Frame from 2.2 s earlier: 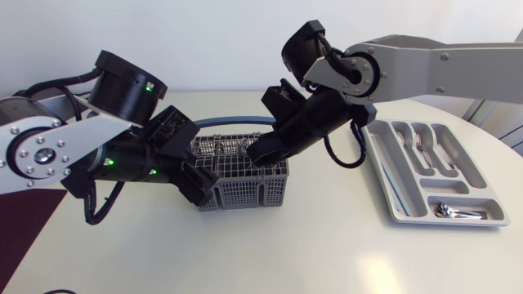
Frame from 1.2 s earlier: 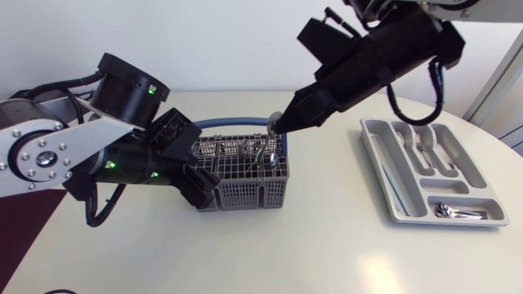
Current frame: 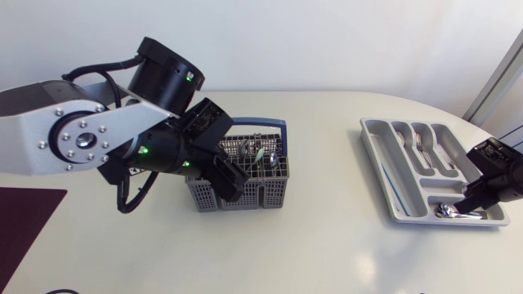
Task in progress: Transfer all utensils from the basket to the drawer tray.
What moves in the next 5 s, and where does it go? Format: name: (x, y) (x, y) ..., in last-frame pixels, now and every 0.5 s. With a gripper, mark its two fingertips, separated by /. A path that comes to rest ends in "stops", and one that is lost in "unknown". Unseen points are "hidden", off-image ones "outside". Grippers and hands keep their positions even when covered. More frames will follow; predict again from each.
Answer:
light green plastic spoon: (257, 163) (257, 163) hidden hidden hidden hidden hidden hidden (254, 156) (256, 148) (259, 144)
robot's left gripper: (227, 156)/(250, 179) (238, 154)/(262, 176) (255, 151)/(279, 166) (262, 153)/(279, 163) (257, 149)/(273, 158) (258, 144)/(268, 150) (257, 153)/(263, 156) (259, 151)/(260, 152) (262, 141)/(262, 141) (264, 134)/(264, 134) (265, 134)/(265, 134)
robot's right gripper: (465, 198)/(465, 198) (458, 217)/(468, 212) (448, 209)/(480, 197) (439, 199)/(473, 188) (436, 197)/(470, 186) (434, 196)/(469, 184) (434, 197)/(468, 185) (433, 197)/(467, 184) (431, 198)/(465, 185) (425, 200)/(459, 186) (385, 200)/(412, 177)

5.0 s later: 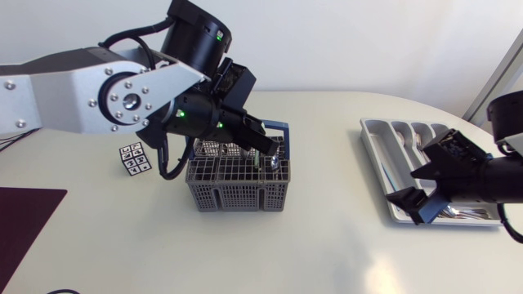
light green plastic spoon: (259, 144) (256, 141) (256, 141) (268, 159) (282, 190) (286, 206) (296, 215) (333, 197) (369, 179) (463, 179) (471, 199)
robot's left gripper: (265, 134)/(265, 134) (259, 130)/(259, 130) (254, 122)/(254, 122) (270, 141)/(270, 142) (288, 183)/(288, 184) (290, 198)/(290, 198) (290, 203)/(290, 204) (282, 147)/(302, 169) (246, 116)/(280, 137) (249, 131)/(282, 153) (256, 144)/(288, 168)
robot's right gripper: (385, 200)/(412, 177) (320, 214)/(340, 183) (297, 212)/(318, 181) (288, 200)/(308, 167) (280, 205)/(290, 179) (278, 227)/(279, 216) (280, 225)/(280, 224) (289, 239)/(289, 239) (364, 182)/(364, 182) (468, 178)/(468, 178) (472, 204)/(473, 204)

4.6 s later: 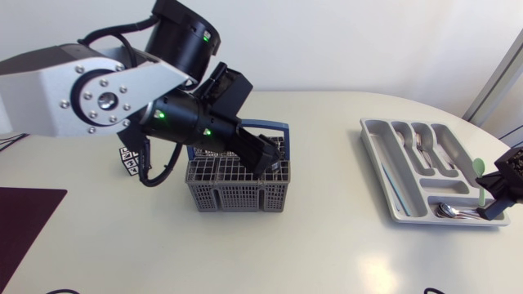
light green plastic spoon: (480, 180) (469, 203) (464, 211) (463, 211) (463, 211) (463, 211) (463, 211) (463, 211) (463, 211) hidden hidden
metal spoon: (275, 169) hidden hidden hidden hidden hidden hidden hidden (273, 131) (280, 160) (288, 190)
robot's left gripper: (251, 136)/(284, 159) (256, 144)/(288, 168) (258, 150)/(290, 176) (263, 154)/(284, 168) (269, 160)/(279, 165) (278, 159)/(279, 160) (279, 153)/(279, 153) (278, 140)/(278, 140) (274, 113)/(274, 113) (288, 157)/(288, 157) (293, 195)/(293, 195)
robot's right gripper: (475, 182)/(475, 182) (470, 207)/(472, 205) (466, 220)/(489, 198) (463, 199)/(494, 176) (433, 203)/(463, 179) (431, 206)/(461, 181) (431, 207)/(461, 182) (423, 204)/(452, 179) (394, 197)/(422, 169) (329, 206)/(345, 171) (290, 230)/(296, 199)

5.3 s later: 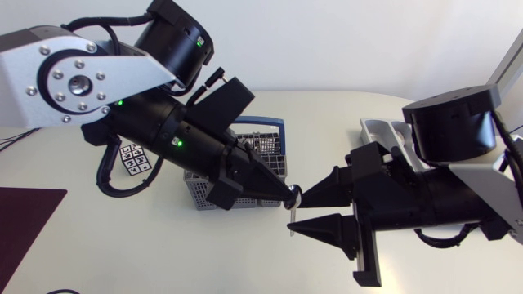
metal spoon: (293, 208) (329, 202) (366, 195) (407, 190) (466, 195) (468, 209) (463, 213) stops
robot's left gripper: (293, 200)/(293, 200) (292, 201)/(292, 201) (271, 140)/(293, 159) (237, 125)/(265, 143) (232, 132)/(261, 153) (226, 142)/(255, 164) (213, 148)/(242, 171) (201, 161)/(226, 188) (166, 159)/(191, 184) (162, 164)/(186, 187) (178, 168)/(201, 193)
robot's right gripper: (286, 230)/(290, 208) (285, 224)/(285, 222) (303, 215)/(303, 215) (408, 190)/(408, 190) (472, 198)/(472, 198) (472, 207)/(487, 194) (447, 204)/(472, 180) (343, 181)/(367, 160) (267, 170)/(293, 153) (248, 168)/(272, 154) (243, 165)/(267, 154)

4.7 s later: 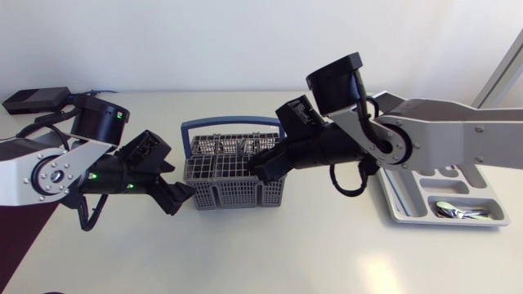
grey cutlery basket with blue handle: (235, 166) (235, 166) (240, 167) (245, 167) (245, 167) (248, 166) (250, 166) (252, 169) (251, 171) stops
metal spoon: (242, 153) (242, 153) hidden hidden hidden hidden hidden (254, 149) (251, 147) (276, 130) (319, 119)
robot's left gripper: (174, 167)/(197, 192) (183, 171)/(205, 196) (186, 173)/(207, 198) (197, 180)/(217, 208) stops
robot's right gripper: (245, 168)/(269, 155) (239, 162)/(264, 152) (233, 155)/(257, 148) (238, 149)/(262, 143) (247, 149)/(256, 147) (248, 148)/(249, 148) (255, 148)/(255, 148) (251, 143)/(251, 143) (247, 138)/(247, 138) (255, 130)/(255, 130) (317, 95)/(317, 95)

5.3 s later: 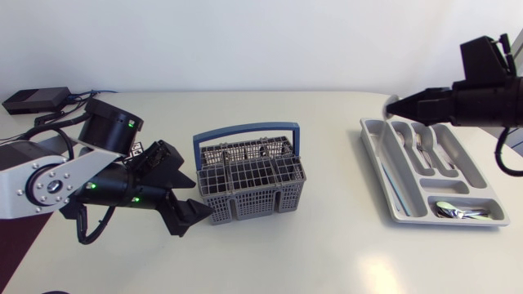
grey cutlery basket with blue handle: (250, 175) (250, 175) (250, 175) (250, 175) (250, 175) (250, 175) (250, 175) (249, 175) (249, 174) (252, 171) (250, 164)
metal spoon: (386, 124) (490, 184) (483, 206) (473, 210) (464, 213) stops
robot's left gripper: (196, 184)/(215, 213) (197, 184)/(217, 213) (195, 183)/(215, 212) (195, 183)/(215, 212) (194, 181)/(214, 210) (181, 180)/(204, 206) (172, 176)/(196, 197) (174, 173)/(198, 190) (176, 171)/(200, 188) (183, 157)/(207, 173) (181, 148)/(207, 161)
robot's right gripper: (385, 111)/(385, 111) (484, 174)/(484, 174) (477, 203)/(477, 203) (480, 191)/(480, 191) (457, 203)/(458, 202) (456, 196)/(482, 179) (357, 180)/(377, 163) (294, 160)/(296, 158) (292, 161)/(292, 161) (314, 176)/(314, 176) (301, 185)/(301, 185)

